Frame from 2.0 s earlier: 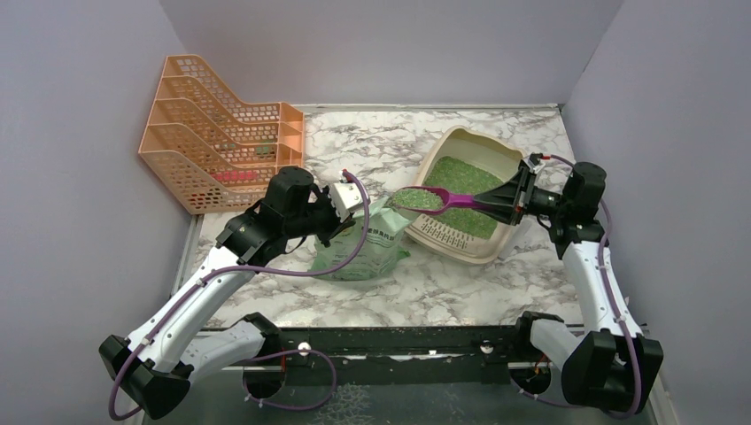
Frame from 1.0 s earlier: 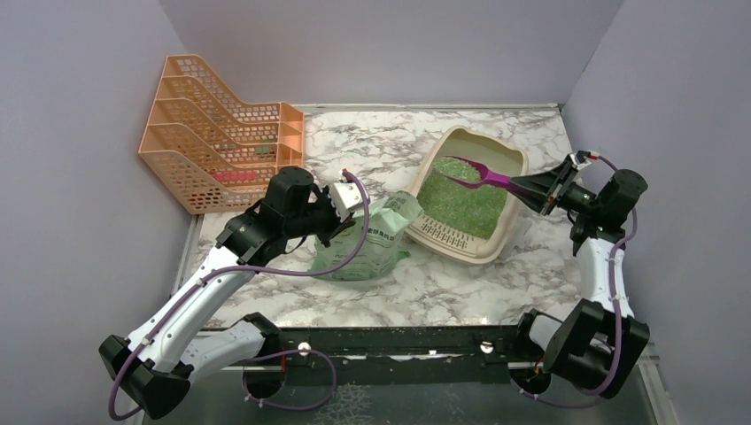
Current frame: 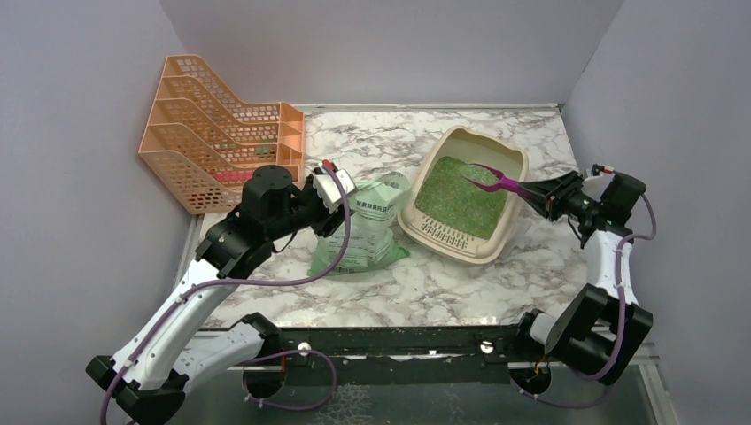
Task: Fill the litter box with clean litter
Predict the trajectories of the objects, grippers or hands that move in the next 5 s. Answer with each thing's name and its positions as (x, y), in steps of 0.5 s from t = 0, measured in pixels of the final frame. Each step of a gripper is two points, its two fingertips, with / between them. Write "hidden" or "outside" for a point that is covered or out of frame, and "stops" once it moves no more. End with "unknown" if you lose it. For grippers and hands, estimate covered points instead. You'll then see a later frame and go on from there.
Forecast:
magenta plastic scoop: (495, 180) (489, 171) (481, 169) (478, 184) (478, 209) (496, 193) (503, 179) (505, 177) (473, 188) (485, 195) (490, 186)
robot's left gripper: (343, 191)/(354, 210) (333, 182)/(352, 209) (327, 179)/(349, 207) (324, 178)/(348, 207) (325, 180)/(349, 209) (323, 181)/(347, 211) (320, 183)/(345, 213) (316, 182)/(342, 211) stops
robot's right gripper: (521, 185)/(521, 191) (510, 172)/(512, 178) (499, 165)/(501, 171) (489, 184)/(491, 190) (492, 208)/(496, 214) (511, 216)/(517, 222) (516, 177)/(521, 182) (519, 179)/(525, 183) (485, 180)/(492, 184) (497, 191)/(505, 194) (504, 178)/(512, 182)

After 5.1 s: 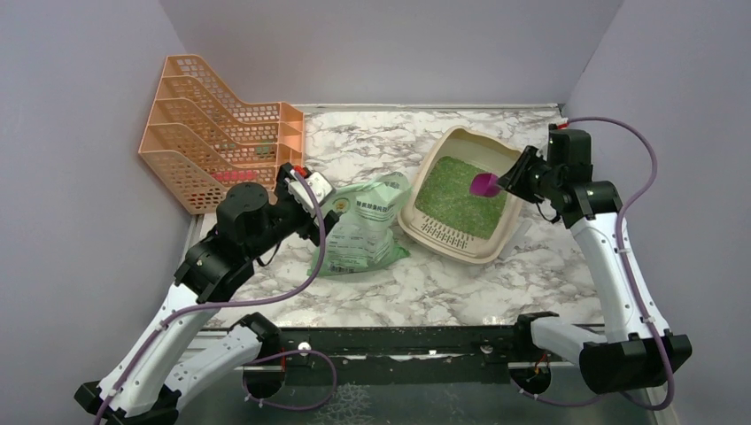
magenta plastic scoop: (490, 184) (475, 195) (444, 195) (428, 217) (425, 262) (428, 272) (431, 282) (439, 281) stops
robot's left gripper: (314, 181)/(341, 210) (327, 174)/(354, 201) (337, 168)/(367, 191) (338, 169)/(368, 191) (340, 170)/(370, 191) (342, 169)/(372, 190) (338, 169)/(369, 190) (324, 172)/(359, 187) (316, 172)/(349, 189) (335, 182)/(359, 201) (353, 198)/(353, 198)
robot's right gripper: (500, 182)/(508, 186) (491, 198)/(498, 202) (470, 203)/(473, 206) (461, 222)/(464, 224) (455, 262)/(458, 264) (452, 282)/(458, 289) (458, 275)/(473, 290) (473, 252)/(494, 271) (453, 217)/(466, 217) (411, 200)/(421, 185) (390, 206)/(391, 195)

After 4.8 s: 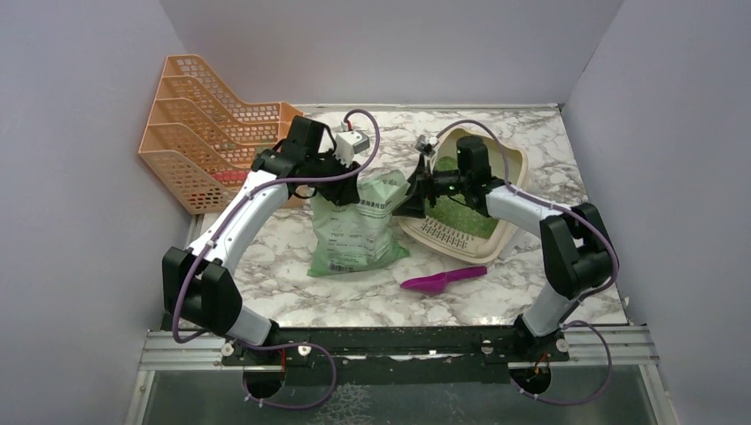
green litter bag: (358, 227) (354, 227) (352, 228) (352, 228) (350, 228) (347, 229) (351, 235) stops
robot's left gripper: (351, 192)/(358, 199) (340, 201)/(341, 201) (330, 204)/(330, 204) (332, 204)/(332, 205) (330, 203)/(330, 203) (324, 203)/(324, 203) (332, 219)/(332, 220) (328, 230)/(328, 230) (322, 236)/(322, 236) stops
robot's right gripper: (393, 211)/(397, 193) (396, 196)/(396, 195) (406, 200)/(409, 194) (390, 200)/(394, 170) (382, 191)/(382, 190) (385, 187)/(390, 172) (390, 199)/(390, 191) (395, 200)/(396, 182) (373, 172)/(378, 155) (364, 215)/(369, 200) (369, 218)/(369, 202)

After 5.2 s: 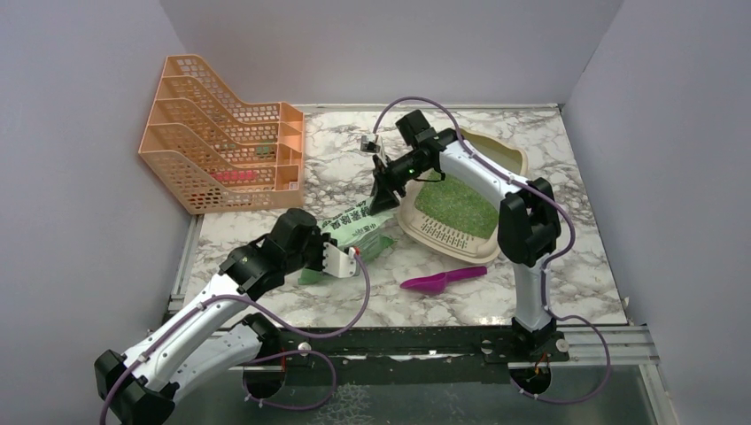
robot's left gripper: (317, 238)/(317, 239) (318, 219)/(325, 255) (347, 202)/(372, 228) (335, 214)/(358, 233) (326, 222)/(347, 242) (307, 192)/(341, 203) (294, 236)/(319, 215) (314, 234)/(325, 205) (320, 229)/(325, 209) (333, 222)/(332, 206) (326, 206)/(326, 206)
robot's right gripper: (369, 213)/(369, 203) (370, 207)/(370, 207) (375, 210)/(375, 210) (376, 210)/(376, 210) (380, 210)/(380, 210) (388, 204)/(388, 204) (388, 204)/(388, 204) (389, 205)/(389, 205) (390, 205)/(391, 205) stops

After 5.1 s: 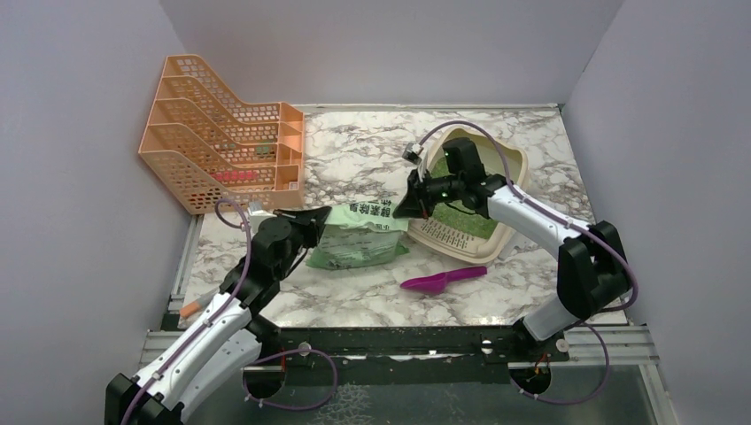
robot's left gripper: (327, 206)/(327, 206) (331, 209)/(331, 209) (332, 210)/(332, 210) (305, 215)/(329, 205) (317, 181)/(351, 198) (347, 199)/(360, 233) (348, 232)/(349, 235) (346, 229)/(346, 230) (342, 226)/(342, 227) (342, 215)/(347, 226) (342, 195)/(355, 217)
robot's right gripper: (394, 213)/(394, 213) (390, 212)/(394, 198) (375, 221)/(375, 206) (371, 215)/(371, 215) (376, 221)/(376, 220) (378, 225)/(378, 224) (384, 231)/(383, 224) (397, 227)/(397, 227) (418, 214)/(424, 206) (503, 199)/(537, 216) (513, 228)/(540, 252)

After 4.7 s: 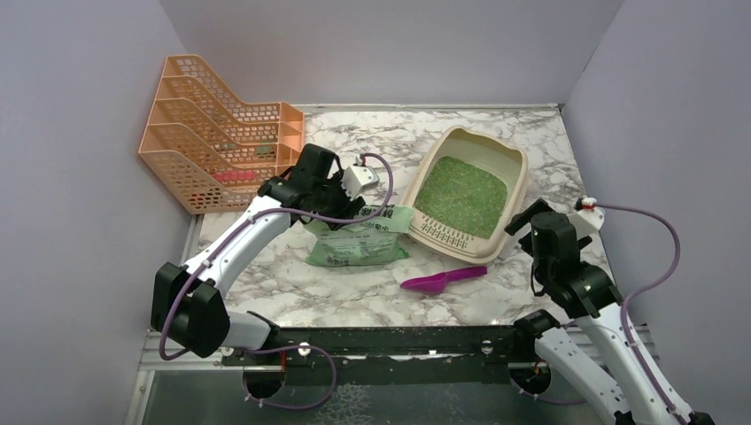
pale grey bag clip: (515, 238) (515, 238) (515, 238) (515, 238) (528, 238) (568, 193) (508, 174) (432, 171) (402, 180) (387, 184) (383, 184)
robot's left gripper: (343, 206)/(352, 221) (340, 187)/(358, 213) (339, 173)/(362, 202) (337, 164)/(362, 193) (337, 164)/(362, 193) (335, 158)/(364, 183) (334, 154)/(366, 169) (347, 149)/(375, 149) (361, 148)/(381, 144) (372, 160)/(385, 158) (377, 162)/(382, 162)
robot's right gripper: (518, 216)/(546, 239) (522, 227)/(546, 251) (533, 225)/(545, 247) (522, 235)/(530, 250) (531, 239)/(531, 239) (585, 200)/(586, 200) (510, 169)/(510, 169) (430, 177)/(431, 177) (399, 185)/(399, 185) (390, 184)/(390, 184) (385, 186)/(393, 182)

